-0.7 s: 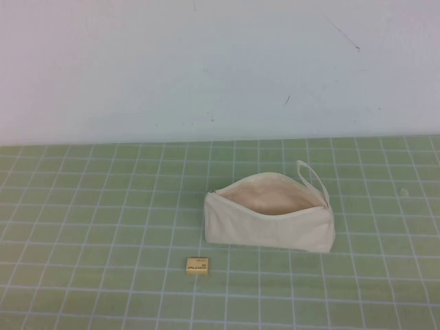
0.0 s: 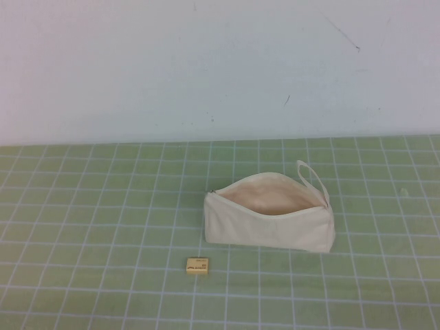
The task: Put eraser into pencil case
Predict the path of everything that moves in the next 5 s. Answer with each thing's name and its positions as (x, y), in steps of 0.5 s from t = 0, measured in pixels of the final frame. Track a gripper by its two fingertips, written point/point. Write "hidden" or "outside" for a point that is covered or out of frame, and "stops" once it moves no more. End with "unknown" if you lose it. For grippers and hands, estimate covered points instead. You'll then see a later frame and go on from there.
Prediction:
robot's left gripper: outside outside outside (62, 226)/(62, 226) (182, 248)/(182, 249) (193, 253)/(229, 264) (193, 266)/(224, 274) (201, 269)/(215, 273) (241, 210)/(248, 213) (269, 171)/(293, 179) (234, 147)/(238, 148)

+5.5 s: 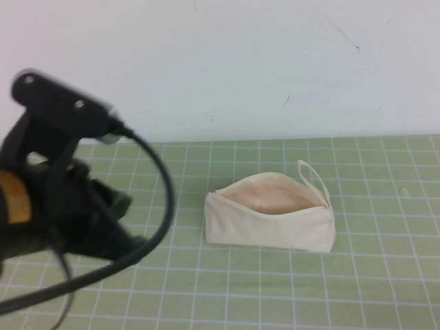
robot's left gripper: (135, 199)/(136, 200) outside outside outside stops

